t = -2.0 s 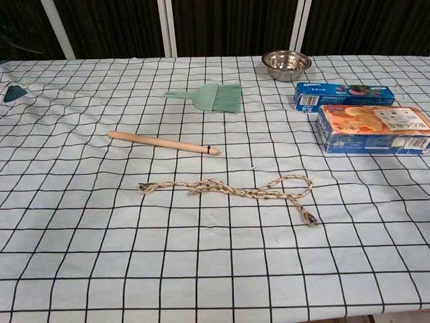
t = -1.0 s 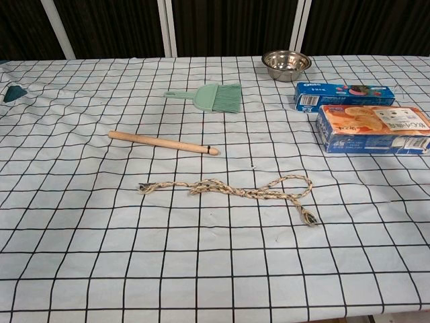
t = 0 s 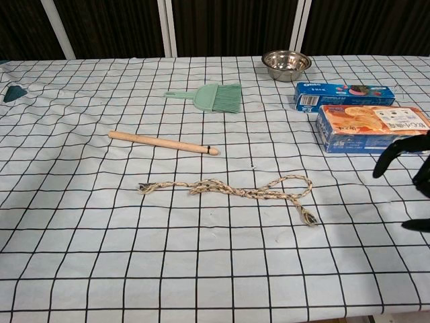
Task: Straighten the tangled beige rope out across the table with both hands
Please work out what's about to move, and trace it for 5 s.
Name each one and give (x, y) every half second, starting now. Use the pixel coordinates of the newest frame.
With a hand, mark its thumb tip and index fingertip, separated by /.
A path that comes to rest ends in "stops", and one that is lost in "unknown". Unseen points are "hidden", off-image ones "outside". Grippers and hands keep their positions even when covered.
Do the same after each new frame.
right robot hand: (403, 225)/(376, 176) (334, 232)/(320, 193) (296, 225)/(292, 191) (298, 215)/(297, 180) (316, 214)/(314, 180) (311, 216)/(314, 199) (306, 214)/(308, 202) (302, 210)/(305, 202) (302, 207)/(305, 201) (302, 207)/(305, 201) (306, 201)/(308, 195)

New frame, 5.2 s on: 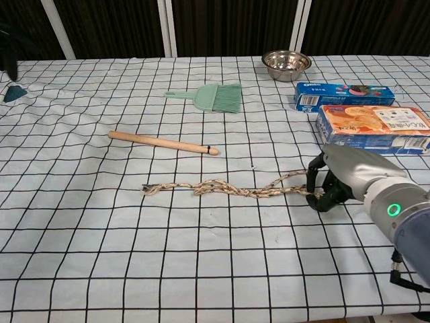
left robot hand: (0, 98)/(38, 54) (103, 137)/(145, 99) (158, 165)/(195, 133) (161, 181)/(190, 154) (157, 188)/(178, 167) (153, 193)/(167, 178) (162, 191)/(172, 181) (163, 189)/(170, 182) (163, 189)/(168, 183) (162, 188)/(166, 183) (160, 185)/(163, 181)
right robot hand: (308, 197)/(310, 192) (303, 204)/(306, 198) (301, 207)/(304, 202) (301, 209)/(304, 203) (301, 209)/(304, 203) (304, 209)/(307, 203) stops

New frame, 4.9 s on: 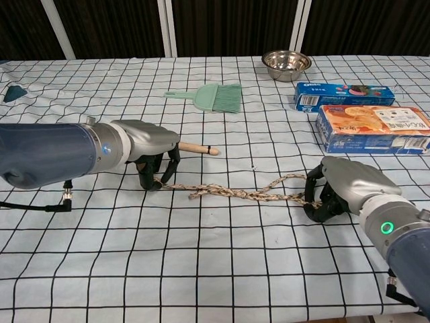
beige braided rope: (239, 192) (239, 192) (244, 185) (249, 155) (262, 134) (246, 172) (249, 165) (250, 173) stops
left robot hand: (160, 186)/(163, 182) (159, 181)/(163, 177) (158, 172)/(161, 168) (126, 140)/(129, 135) (72, 123)/(75, 119) (46, 135)/(48, 131) (47, 148)/(50, 143) (54, 158)/(56, 154) (53, 162)/(55, 158) (49, 165)/(57, 155) (37, 149)/(62, 117)
right robot hand: (306, 207)/(309, 201) (308, 205)/(311, 199) (312, 196)/(315, 191) (355, 164)/(357, 159) outside outside outside outside outside outside outside

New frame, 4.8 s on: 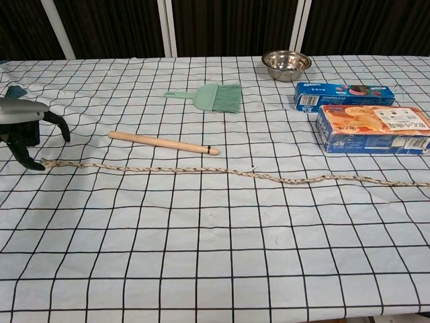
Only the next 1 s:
left robot hand: (44, 168)/(68, 141) (26, 121)/(54, 82) outside

